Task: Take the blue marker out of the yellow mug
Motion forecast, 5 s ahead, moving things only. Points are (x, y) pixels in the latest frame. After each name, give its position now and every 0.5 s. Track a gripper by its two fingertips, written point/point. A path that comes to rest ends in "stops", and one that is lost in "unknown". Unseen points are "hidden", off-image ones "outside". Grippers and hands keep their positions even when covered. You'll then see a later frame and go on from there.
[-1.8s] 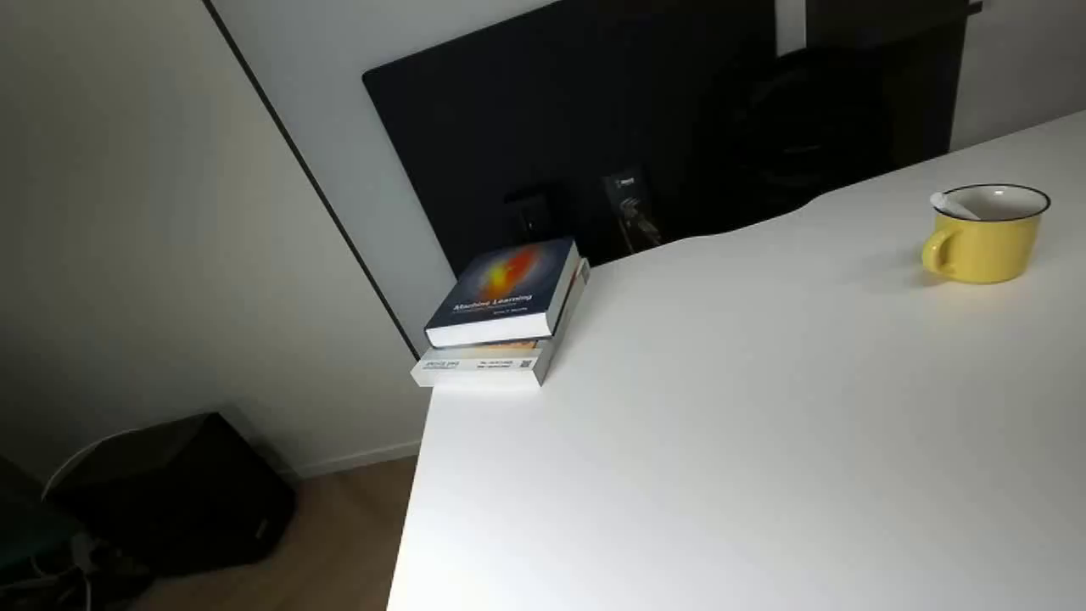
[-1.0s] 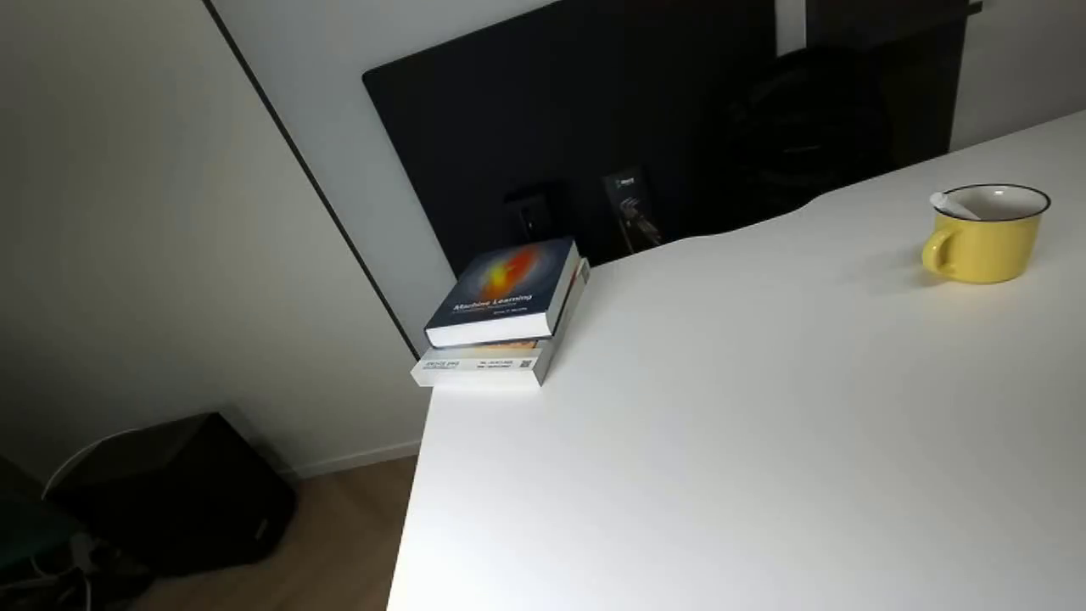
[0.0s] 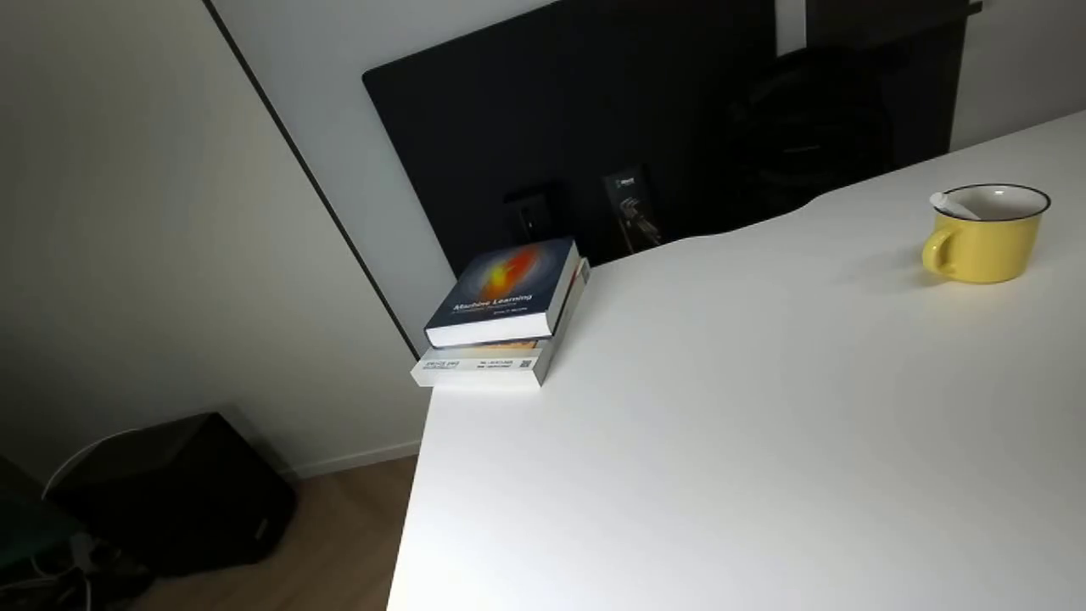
gripper: outside outside outside outside outside outside outside outside outside (1006, 145)/(1031, 192) (966, 165)/(994, 210)

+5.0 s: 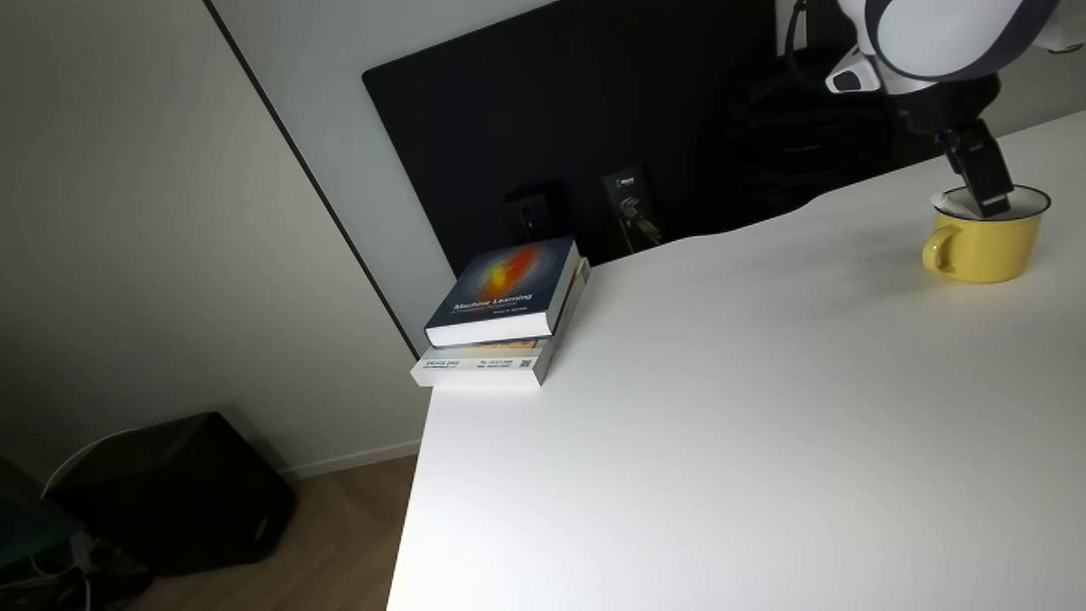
white marker with blue cap: (971, 219) (971, 219) (971, 219) (971, 219) (971, 219) (973, 219) (979, 213) (990, 195) (998, 168) (958, 148) (915, 184)
gripper: (966, 165)/(994, 210) (951, 172)/(982, 217) (942, 168)/(972, 213) (934, 166)/(963, 211) (924, 166)/(952, 212) (929, 181)/(947, 209) (944, 194)/(950, 202) (956, 173)/(960, 182) (969, 133)/(972, 141) (935, 99)/(938, 105) (892, 135)/(896, 140)

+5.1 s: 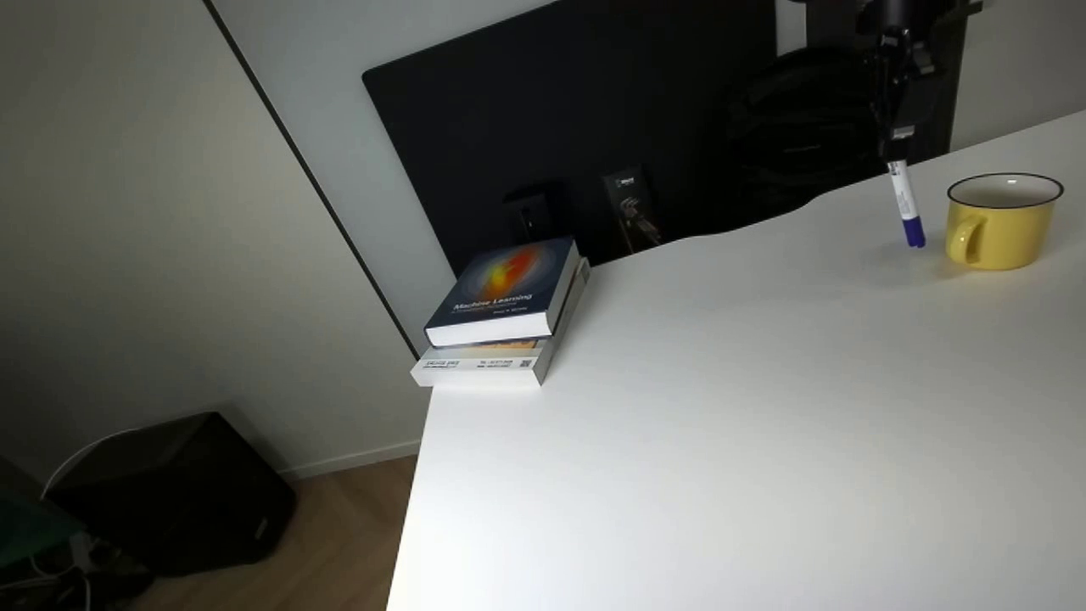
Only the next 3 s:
white marker with blue cap: (906, 200) (915, 260) (949, 322) (948, 332) (947, 341) (943, 361) (954, 358)
gripper: (889, 154)/(895, 158) (902, 212)/(910, 214) (930, 275)/(940, 275) (930, 291)/(941, 291) (905, 292)/(938, 295) (890, 272)/(935, 281) (870, 231)/(901, 255)

